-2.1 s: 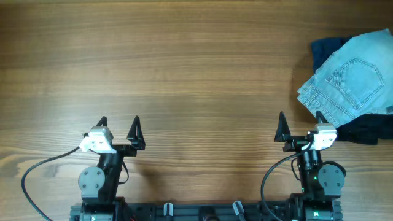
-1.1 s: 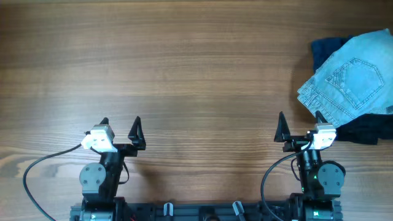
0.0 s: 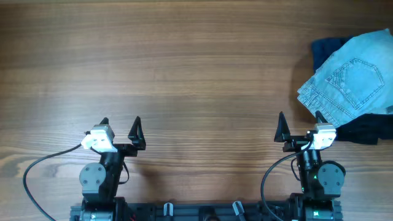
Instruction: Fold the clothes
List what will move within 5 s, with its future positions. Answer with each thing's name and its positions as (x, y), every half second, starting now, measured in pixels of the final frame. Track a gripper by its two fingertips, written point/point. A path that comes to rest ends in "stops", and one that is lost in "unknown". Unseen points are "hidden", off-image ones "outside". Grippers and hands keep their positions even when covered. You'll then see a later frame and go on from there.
light blue denim shorts: (356, 77) (356, 77) (356, 77) (356, 77) (356, 77) (356, 76) (328, 59) (270, 60) (222, 71) stops
robot's left gripper: (108, 119)/(137, 118) (108, 119)/(137, 118) (108, 119)/(137, 118) (108, 119)/(137, 119) (108, 119)/(137, 119) (108, 119)/(137, 119) (108, 119)/(137, 119) (108, 119)/(137, 119) (108, 119)/(137, 119) (114, 120)/(139, 118) (127, 112)/(147, 108)
robot's right gripper: (282, 113)/(315, 112) (298, 106)/(322, 105) (310, 84)/(345, 94) (293, 104)/(325, 110) (303, 112)/(330, 109) (318, 110)/(320, 109) (273, 61)/(274, 61) (180, 63)/(180, 63) (183, 59)/(211, 49) (246, 58)/(275, 57) (249, 53)/(277, 57)

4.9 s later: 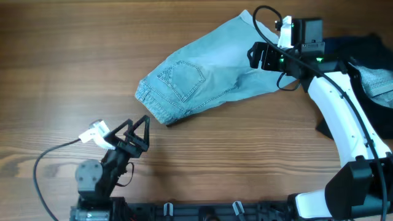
light blue denim shorts: (222, 71) (222, 71) (222, 71) (223, 71) (224, 71) (226, 71) (227, 71) (230, 71) (235, 75) (237, 76) (229, 77)
robot's left gripper: (131, 121)/(147, 118) (139, 108)/(159, 94) (145, 120)/(164, 103) (144, 120)/(162, 103) (141, 120)/(160, 103) (140, 119)/(160, 103) (140, 120)/(160, 103) (139, 120)/(159, 103) (138, 120)/(158, 103) (145, 113)/(164, 97) (168, 107)/(184, 94)
robot's right gripper: (249, 54)/(277, 57) (266, 47)/(290, 55) (253, 53)/(272, 62) (249, 53)/(261, 60) (271, 53)/(271, 53) (272, 49)/(291, 57) (257, 52)/(263, 56) (270, 36)/(270, 36) (288, 58)/(288, 58) (287, 68)/(314, 81) (285, 49)/(315, 62)

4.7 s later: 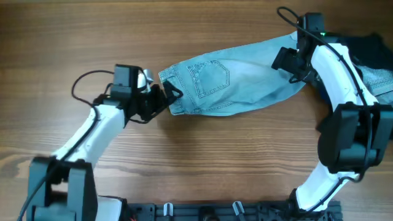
light blue denim shorts: (238, 77) (223, 77) (207, 77) (184, 73) (184, 73) (185, 73) (185, 74) (185, 74) (185, 74) (186, 74) (193, 79)
robot's left gripper: (161, 107)/(180, 93) (179, 102)/(184, 97) (140, 94)/(140, 94) (93, 86)/(117, 67) (138, 89)/(163, 76) (140, 98)/(164, 85) stops
robot's right gripper: (278, 68)/(305, 80) (284, 49)/(314, 62) (282, 50)/(312, 62) (262, 49)/(289, 60) (239, 71)/(262, 76) (253, 74)/(253, 74) (258, 64)/(273, 66) (247, 73)/(261, 75) (243, 72)/(251, 73) (245, 73)/(245, 73) (261, 73)/(261, 73)

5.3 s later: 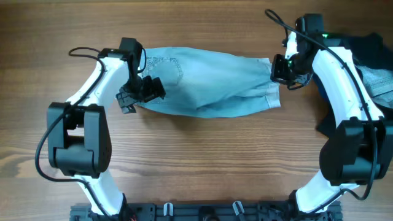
light blue denim shorts: (198, 83) (201, 87) (201, 87) (202, 87) (203, 89) (205, 93) (207, 97) (187, 99) (159, 102) stops
robot's left gripper: (136, 110)/(161, 98) (132, 103)/(157, 90) (152, 93)/(177, 83) (154, 91)/(178, 81) (150, 93)/(175, 84) (146, 94)/(169, 84) (138, 95)/(162, 83) (113, 97)/(133, 80) (85, 98)/(100, 74) (98, 89)/(118, 68) (98, 89)/(118, 69)
robot's right gripper: (274, 80)/(275, 80) (270, 100)/(300, 106) (267, 73)/(292, 80) (257, 76)/(272, 84) (268, 74)/(268, 75) (281, 83)/(281, 83) (294, 106)/(306, 111) (262, 91)/(272, 96) (241, 97)/(249, 99) (225, 126)/(237, 127) (222, 130)/(234, 133)

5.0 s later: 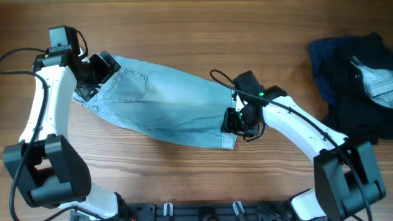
light blue denim shorts: (158, 102) (158, 102) (158, 102) (158, 103) (159, 105) (161, 107) (163, 108) (167, 110) (180, 110) (187, 110) (188, 108)
robot's left gripper: (98, 89)/(118, 69) (98, 90)/(118, 69) (98, 90)/(118, 69) (98, 90)/(118, 70) (97, 90)/(118, 69) (98, 90)/(118, 70) (126, 93)/(126, 92) (129, 101)/(130, 100) (144, 107)/(149, 103) (158, 107)/(159, 107) (153, 107)/(156, 106)
robot's right gripper: (222, 130)/(234, 133) (220, 131)/(231, 133) (218, 124)/(229, 127) (219, 130)/(219, 130) (225, 141)/(226, 141) (221, 122)/(227, 124) (224, 124)/(224, 125) (231, 126)/(232, 126) (257, 93)/(258, 93) (237, 104)/(238, 104) (238, 111)/(238, 111)

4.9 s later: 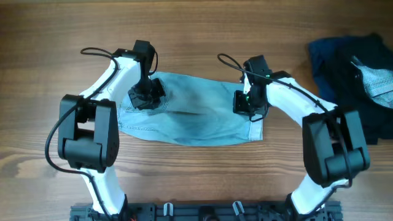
light blue denim shorts: (187, 110) (193, 101) (193, 101) (193, 101) (192, 101) (192, 101) (213, 96) (216, 92) (200, 91) (194, 84) (184, 89)
robot's left gripper: (153, 107)/(156, 106) (155, 103)/(161, 100) (131, 101)/(158, 89) (113, 102)/(139, 87) (113, 102)/(139, 87) (113, 102)/(139, 87) (113, 102)/(139, 87) (113, 102)/(139, 87) (113, 102)/(139, 87) (113, 108)/(138, 92) (103, 113)/(126, 94)
robot's right gripper: (238, 112)/(238, 112) (248, 93)/(249, 93) (259, 74)/(286, 79) (263, 81)/(288, 85) (253, 90)/(273, 96) (250, 98)/(251, 99) (283, 85)/(283, 85) (257, 76)/(258, 76) (227, 68)/(228, 68) (214, 62)/(215, 62) (181, 73)/(184, 73)

